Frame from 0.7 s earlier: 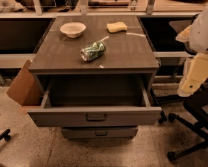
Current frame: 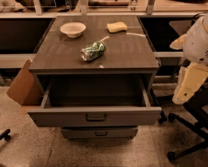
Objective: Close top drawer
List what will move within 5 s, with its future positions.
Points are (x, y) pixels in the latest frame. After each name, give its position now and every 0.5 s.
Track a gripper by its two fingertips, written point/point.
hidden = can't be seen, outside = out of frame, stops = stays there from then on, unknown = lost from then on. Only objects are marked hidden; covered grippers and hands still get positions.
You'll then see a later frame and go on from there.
gray top drawer: (95, 101) (95, 101) (95, 101) (95, 101) (95, 101) (95, 101) (95, 101) (95, 101) (95, 101) (95, 99) (95, 96)
robot gripper: (170, 46)/(176, 102) (160, 59)/(168, 113) (150, 73)/(160, 124) (142, 88)/(152, 131) (137, 106)/(143, 131) (134, 121)/(136, 129) (130, 131)/(132, 135) (130, 128)/(131, 132) (130, 126)/(131, 129) (130, 122)/(131, 126) (129, 116)/(131, 120)

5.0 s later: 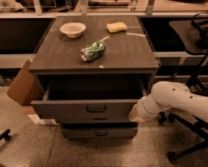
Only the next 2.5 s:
gray top drawer: (95, 96) (95, 93) (96, 91) (96, 89) (96, 88) (96, 87)
robot gripper: (129, 116)/(131, 120) (128, 113)/(129, 116) (127, 109)/(128, 112) (127, 104)/(129, 107) (127, 102)/(128, 105) (127, 101)/(128, 104)

